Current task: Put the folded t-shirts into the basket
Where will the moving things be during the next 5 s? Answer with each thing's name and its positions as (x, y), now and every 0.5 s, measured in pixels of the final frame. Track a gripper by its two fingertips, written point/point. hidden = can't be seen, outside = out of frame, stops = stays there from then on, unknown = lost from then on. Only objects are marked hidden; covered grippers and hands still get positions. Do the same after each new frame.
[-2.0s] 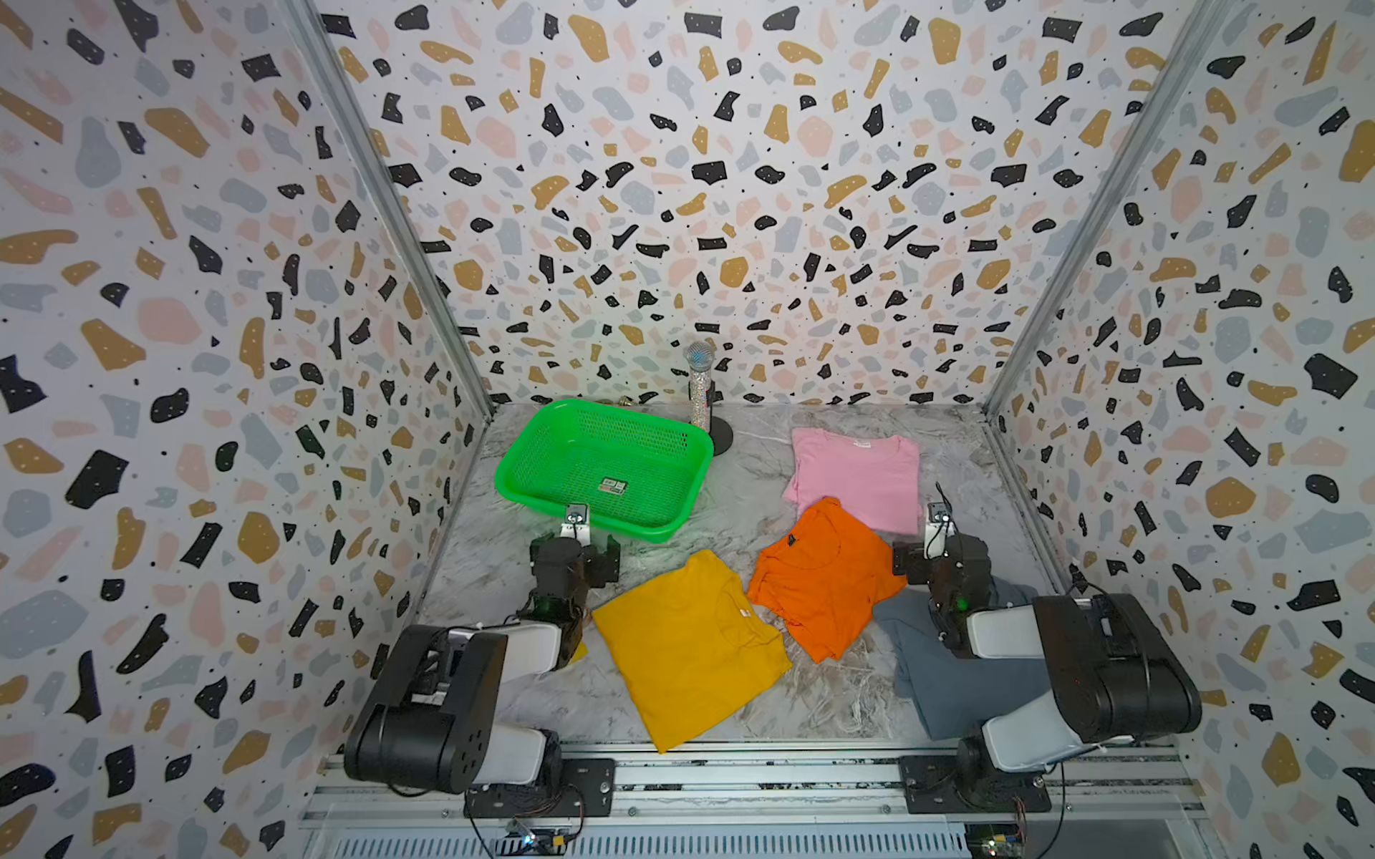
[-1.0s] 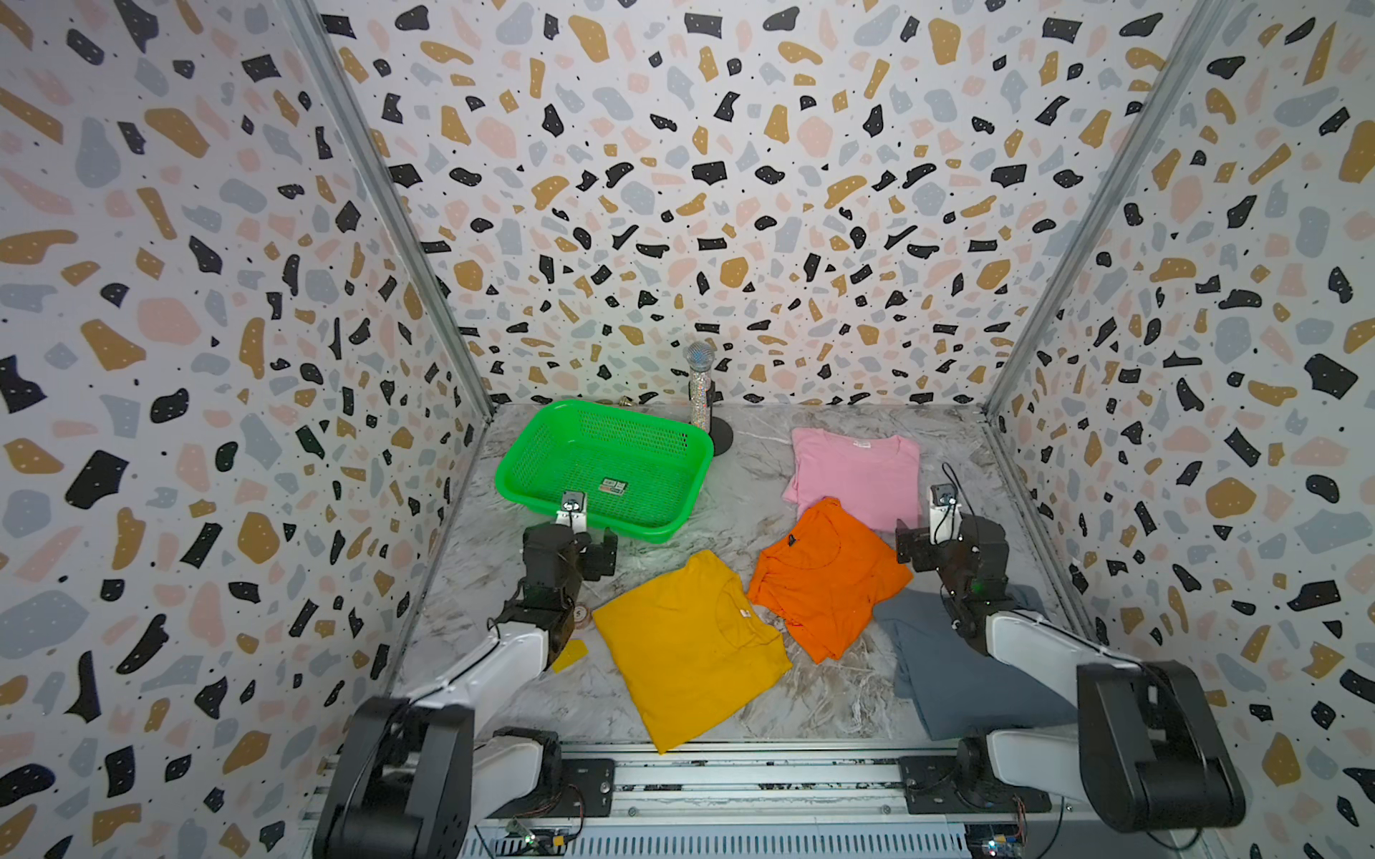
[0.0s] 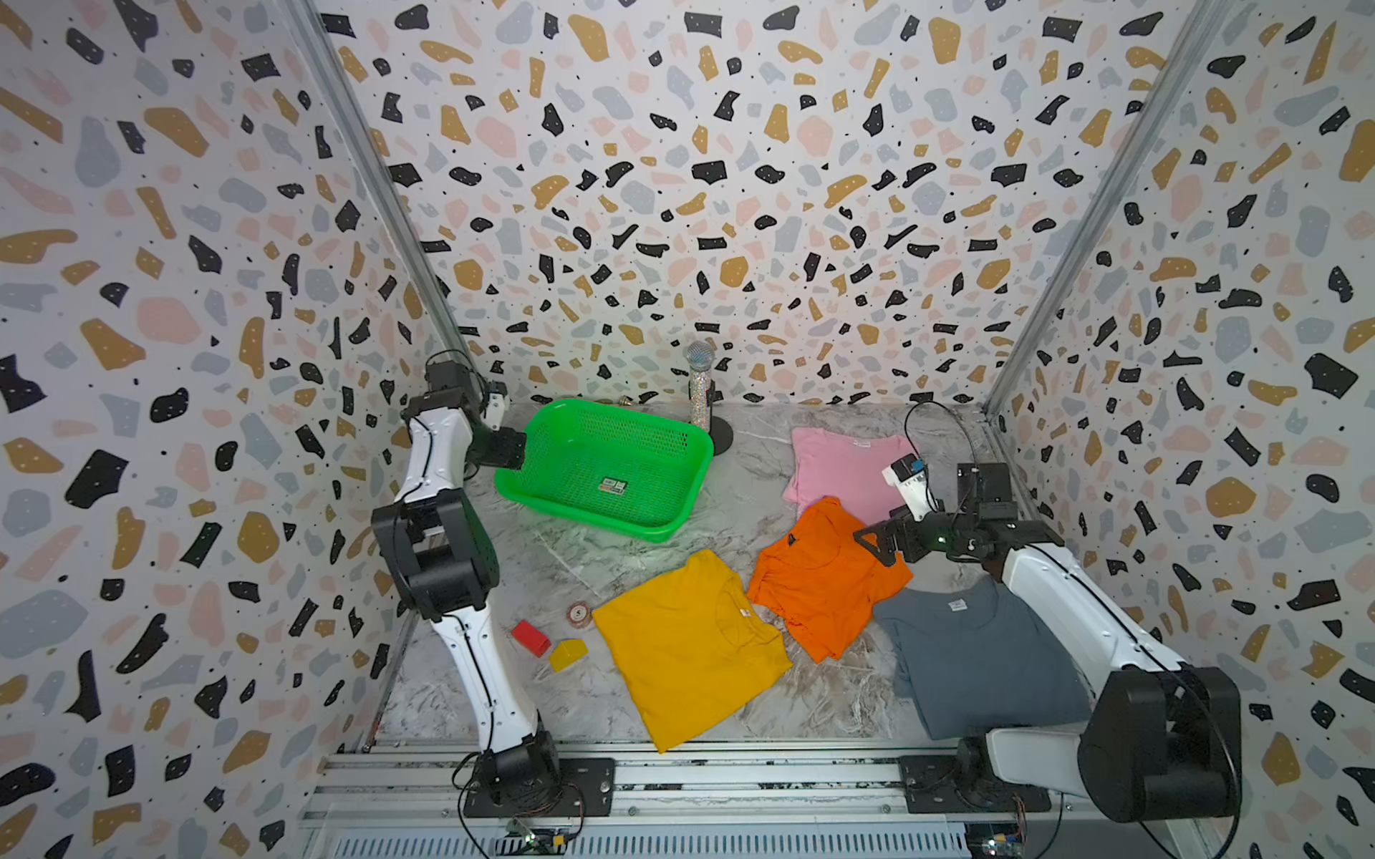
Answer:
green plastic basket: (604, 466) (621, 472) (646, 480) stops
left gripper: (524, 438)/(520, 464) (537, 457)/(535, 479) (559, 470)/(555, 490) (565, 469)/(560, 497) (629, 579)/(609, 601) (712, 618)/(684, 634) (751, 614)/(725, 629) (780, 602)/(755, 617) (797, 579)/(772, 596) (798, 584)/(775, 601) (787, 569)/(768, 583)
right gripper: (853, 535)/(887, 563) (853, 535)/(887, 563) (851, 538)/(886, 566) (846, 563)/(885, 586) (838, 592)/(876, 610) (836, 554)/(862, 571) (847, 578)/(867, 594) (858, 593)/(879, 604) (845, 539)/(866, 551) (836, 534)/(851, 545) (840, 514)/(852, 523)

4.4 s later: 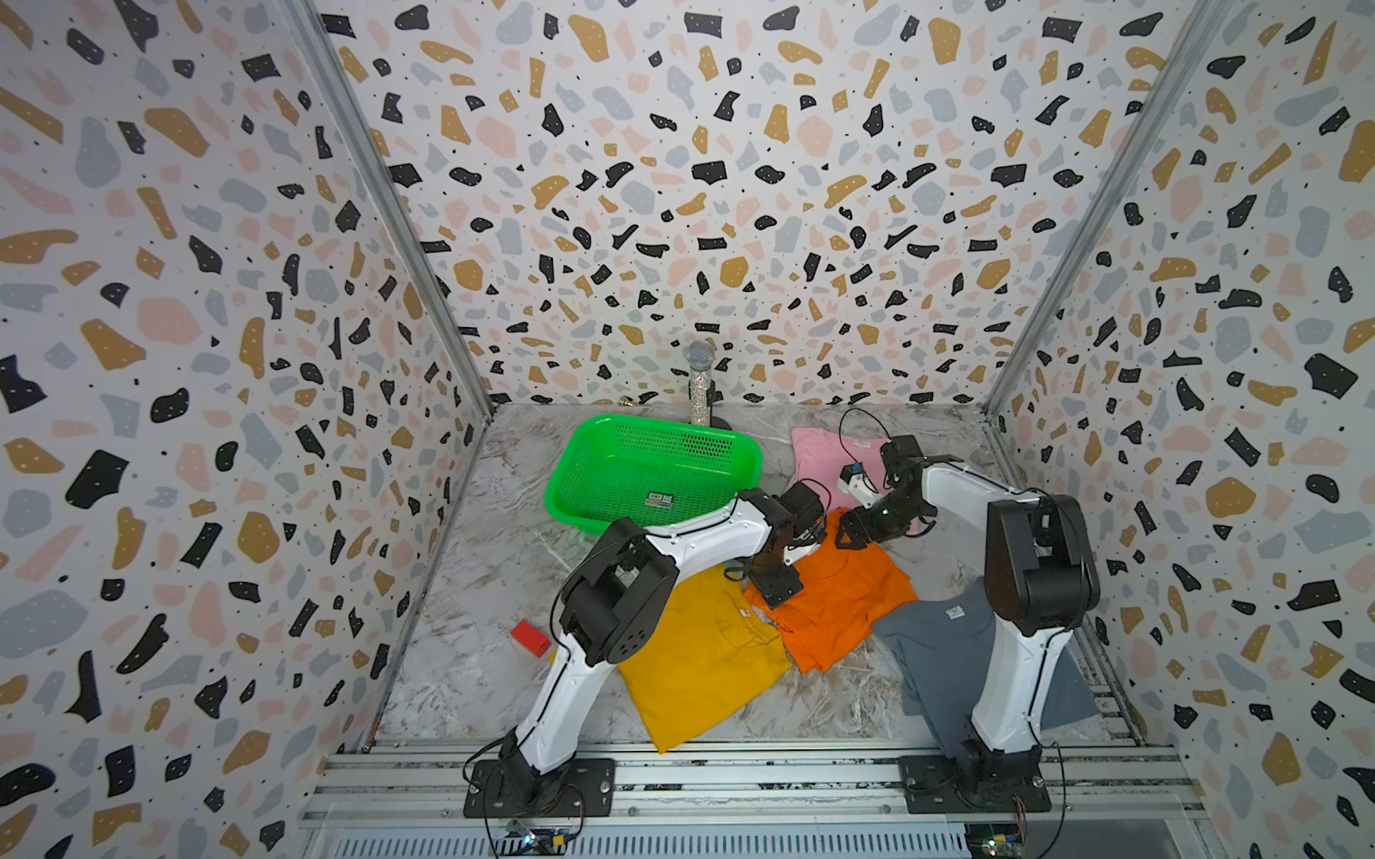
orange folded t-shirt: (831, 588) (828, 570) (824, 552) (795, 525) (686, 491) (659, 487) (664, 490) (651, 485) stops
left gripper: (799, 586)/(776, 603) (788, 571)/(769, 585) (777, 556)/(761, 567) (742, 525)/(730, 533) (641, 469)/(629, 480) (626, 456)/(611, 467) (638, 457)/(623, 468) (625, 457)/(604, 472) (636, 454)/(614, 472) (686, 491)/(666, 507) (705, 504)/(686, 519)
right gripper: (836, 537)/(851, 548) (840, 516)/(852, 526) (844, 496)/(852, 504) (832, 475)/(837, 481) (738, 460)/(744, 468) (707, 459)/(715, 468) (709, 466)/(720, 477) (728, 460)/(741, 479) (744, 467)/(765, 486) (763, 492)/(785, 508) (755, 502)/(776, 513)

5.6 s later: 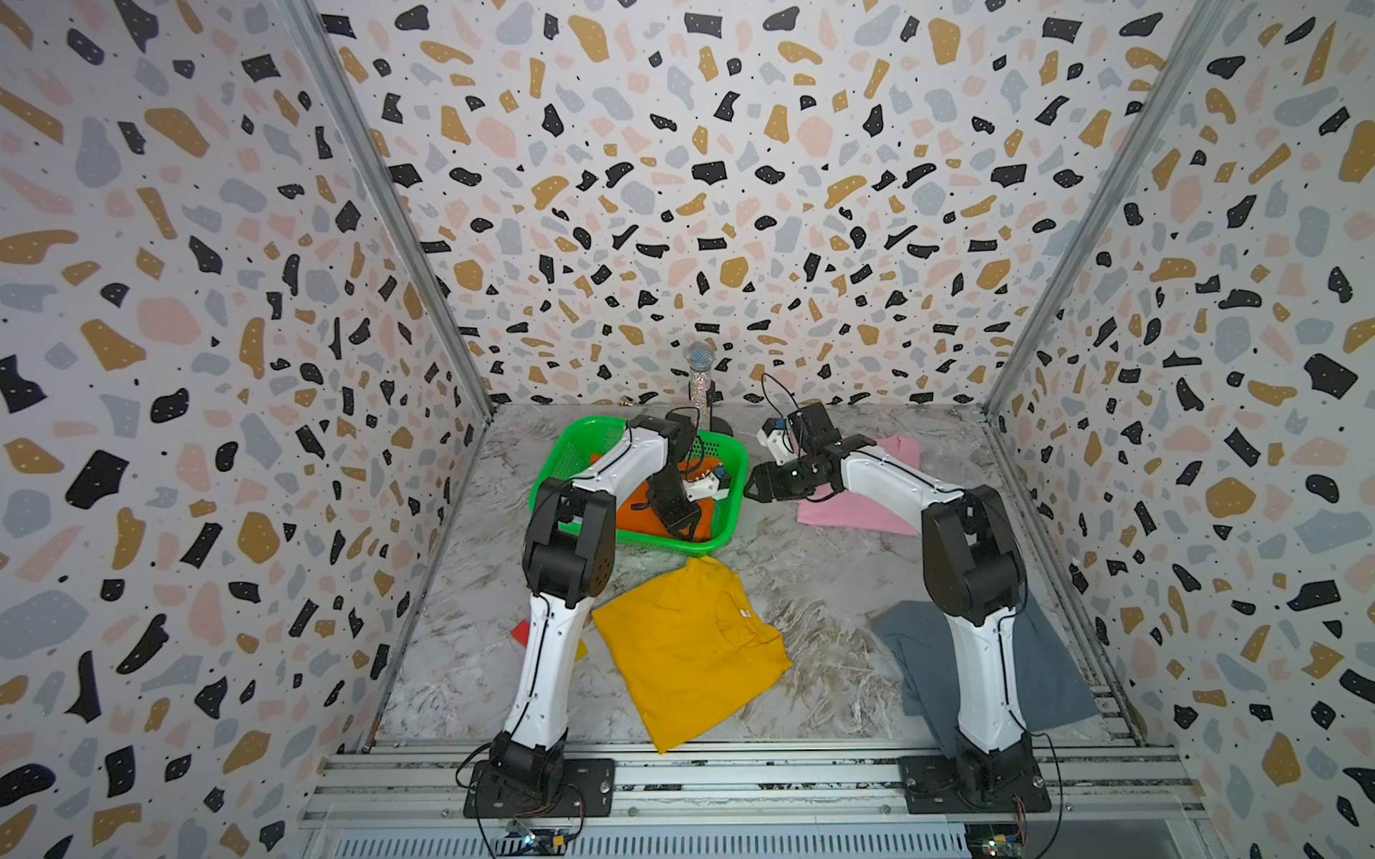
yellow folded t-shirt: (690, 646) (690, 646) (690, 646) (703, 650) (742, 649) (785, 638) (786, 635) (786, 627) (788, 628) (809, 637) (812, 638)
left gripper: (698, 524)/(685, 539) (700, 505)/(683, 520) (639, 495)/(622, 513) (613, 508)/(593, 529) (641, 567)/(613, 586) (690, 637)/(655, 650) (723, 663)/(690, 673) (752, 679)/(720, 690) (754, 628)/(722, 639) (783, 673)/(748, 682) (772, 630)/(739, 643)
right gripper: (743, 492)/(765, 503) (763, 483)/(784, 498) (750, 612)/(783, 621) (766, 680)/(799, 684) (817, 665)/(844, 672) (844, 627)/(871, 637) (841, 613)/(867, 623) (838, 572)/(863, 584) (841, 578)/(862, 589) stops

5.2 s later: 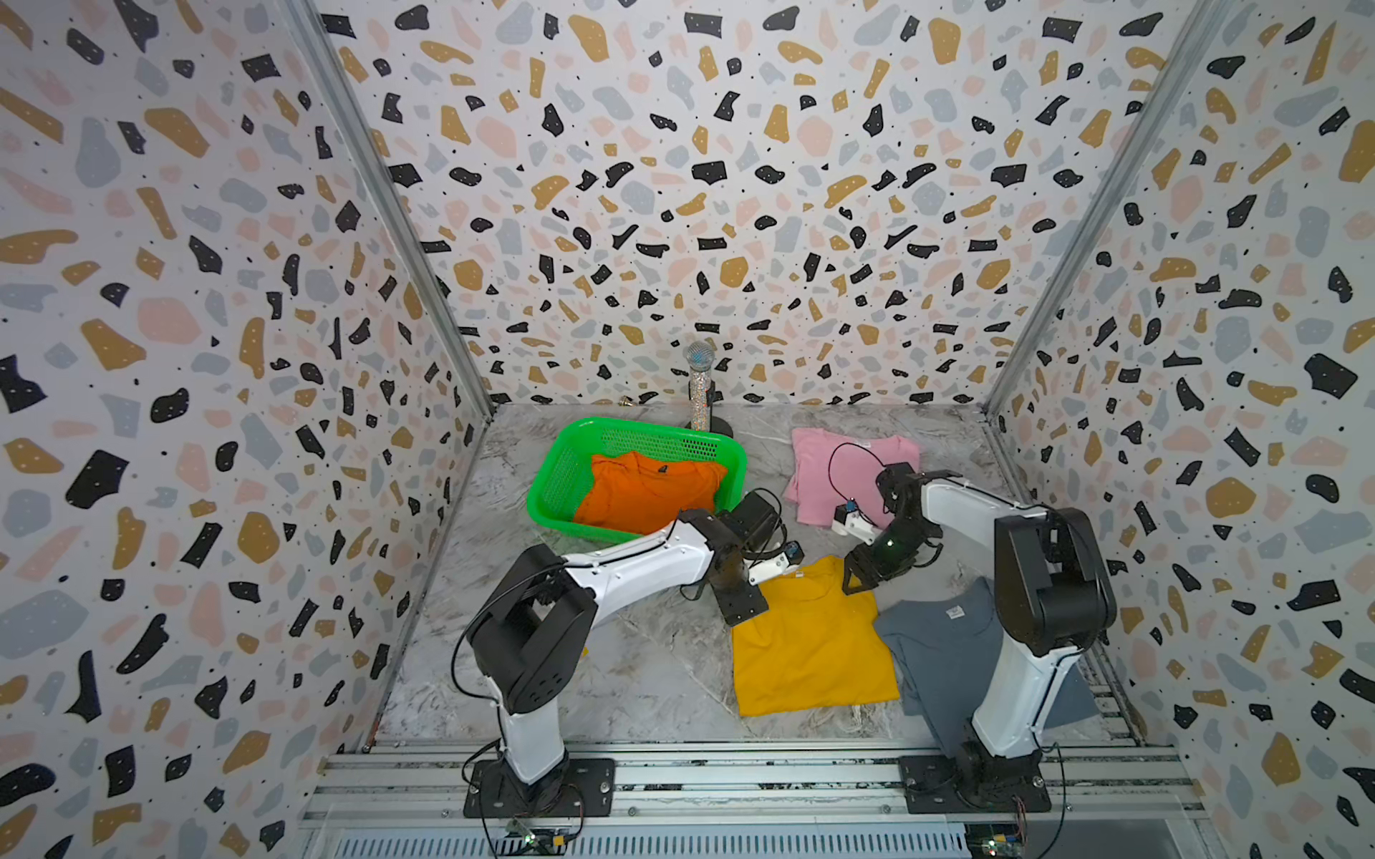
yellow folded t-shirt: (812, 638) (812, 638) (810, 635) (806, 616) (783, 579) (739, 533) (651, 512) (634, 494) (634, 485) (643, 487) (647, 488)
left gripper: (765, 608)/(733, 623) (765, 614)/(735, 627) (760, 613)/(742, 622) (754, 598)/(740, 607) (727, 569)/(714, 577) (677, 530)/(664, 539) (596, 494)/(583, 505) (589, 460)/(576, 471) (596, 449)/(583, 459) (606, 455)/(591, 466) (609, 450)/(591, 465)
right gripper: (842, 584)/(864, 593) (840, 582)/(859, 590) (836, 583)/(850, 588) (836, 566)/(845, 571) (824, 535)/(832, 541) (795, 503)/(801, 509) (711, 484)/(720, 492) (694, 465)/(702, 473) (692, 459)/(700, 468) (698, 465)/(710, 477) (710, 461)/(728, 477)

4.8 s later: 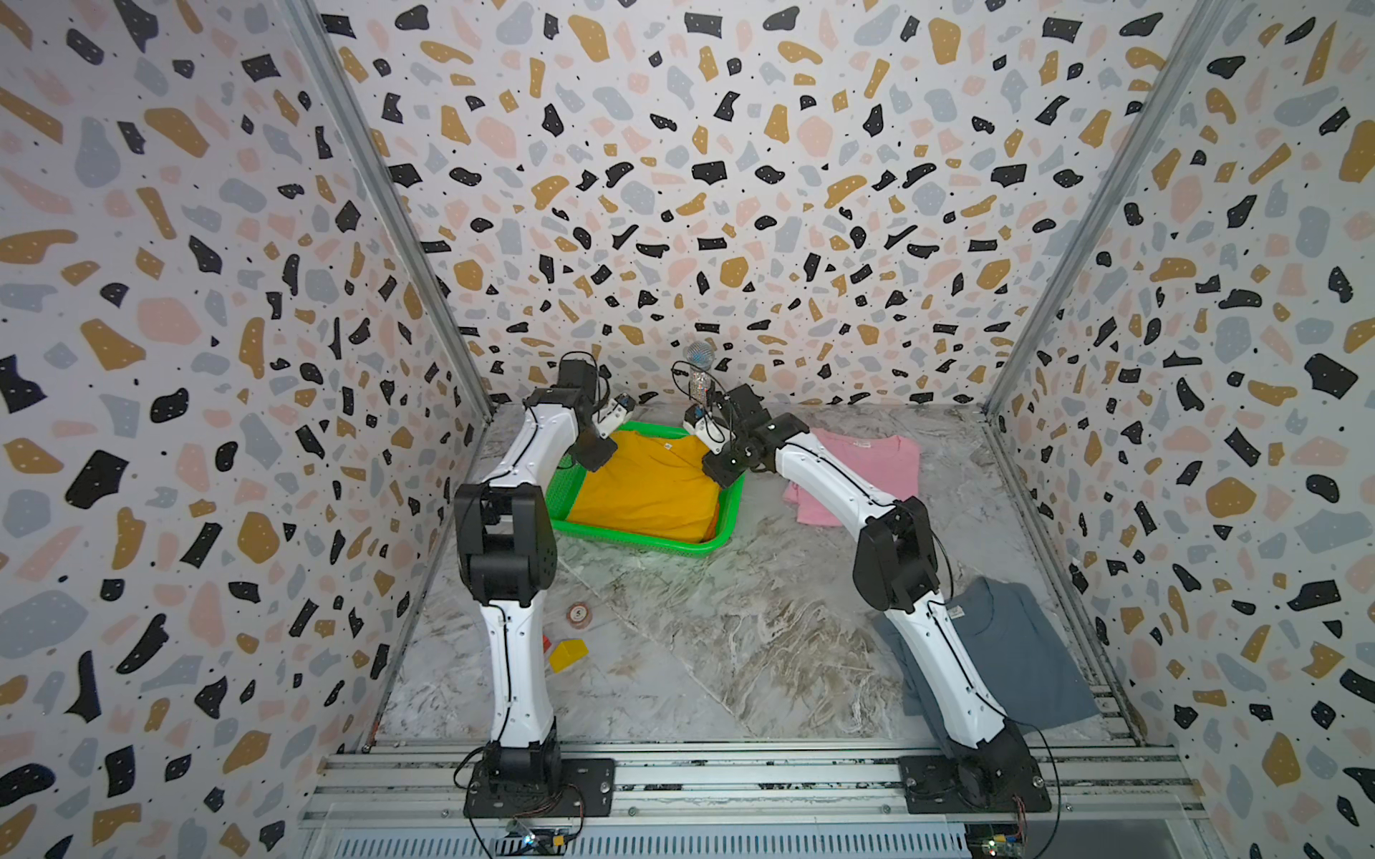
grey-blue folded t-shirt: (982, 657) (982, 657) (982, 657) (982, 657) (982, 657) (982, 658) (982, 663) (904, 658) (838, 653) (819, 648) (819, 646)
left gripper: (610, 453)/(593, 466) (608, 447)/(589, 464) (636, 462)/(617, 481) (643, 463)/(624, 482) (685, 496)/(664, 514) (752, 504)/(728, 521) (762, 488)/(738, 508) (676, 503)/(654, 524) (662, 555)/(635, 578) (700, 621)/(666, 642) (741, 642)/(711, 659)
right gripper: (702, 464)/(718, 479) (719, 458)/(740, 475) (780, 494)/(805, 511) (852, 544)/(881, 563) (888, 599)/(921, 617) (913, 645)/(947, 660) (921, 679)/(958, 688) (851, 670)/(886, 677) (801, 645)/(836, 654) (827, 606)/(860, 621) (842, 578)/(866, 591)

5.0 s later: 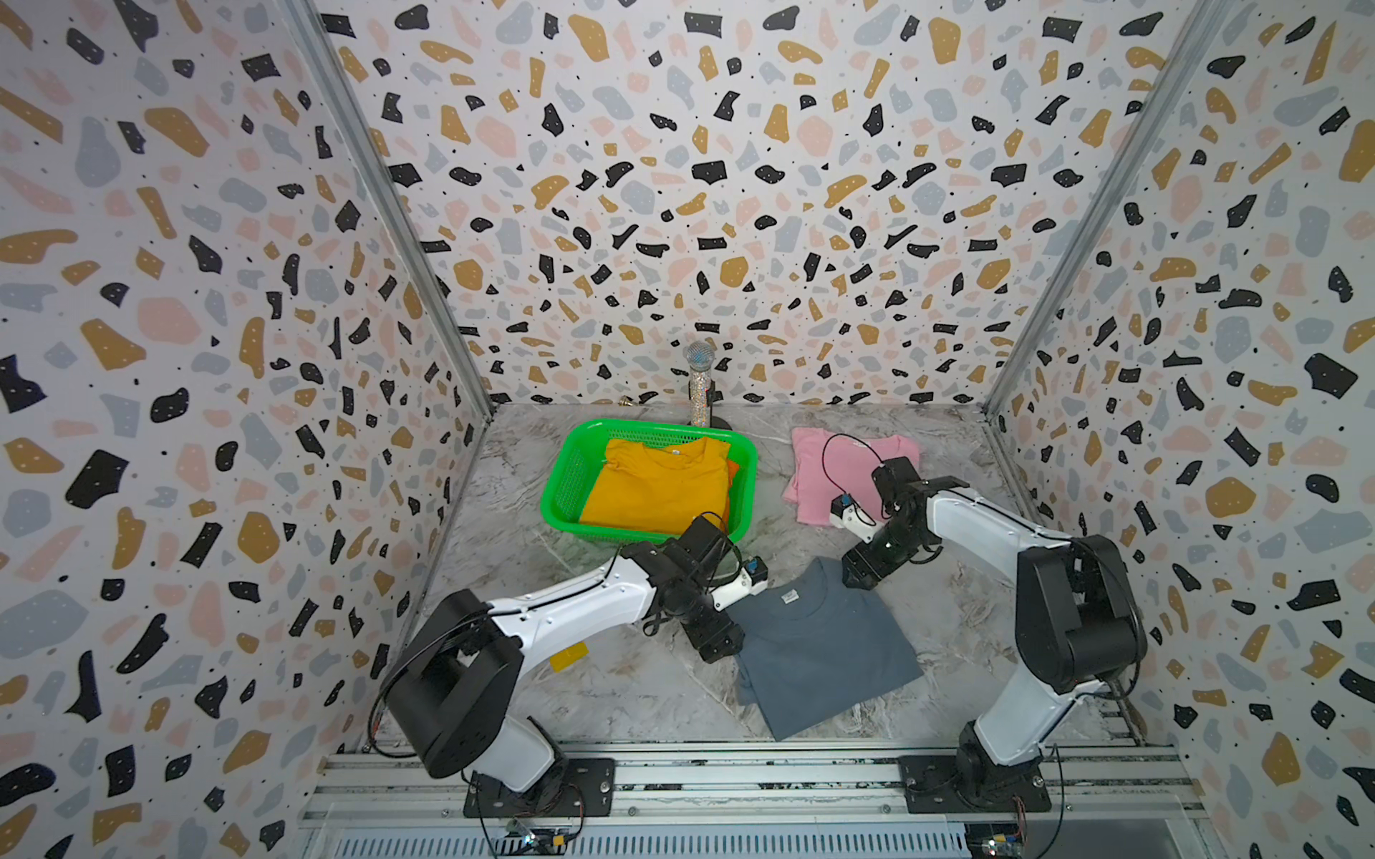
grey-blue folded t-shirt: (819, 646) (819, 646) (821, 643) (819, 637) (798, 603) (743, 539) (677, 515) (647, 496) (642, 485) stops
left gripper: (741, 642)/(711, 659) (752, 638)/(727, 656) (751, 635)/(734, 647) (746, 630)/(731, 639) (728, 600)/(713, 609) (672, 537)/(657, 548) (608, 496)/(595, 507) (589, 464)/(576, 472) (602, 445)/(589, 453) (608, 451)/(595, 460) (615, 453)/(597, 465)
right gripper: (842, 578)/(866, 591) (840, 584)/(860, 595) (840, 585)/(853, 593) (840, 575)/(851, 582) (837, 553)/(846, 559) (800, 508)/(809, 516) (735, 491)/(743, 497) (698, 472)/(707, 481) (702, 457)/(711, 466) (705, 460)/(713, 470) (708, 461)/(722, 477)

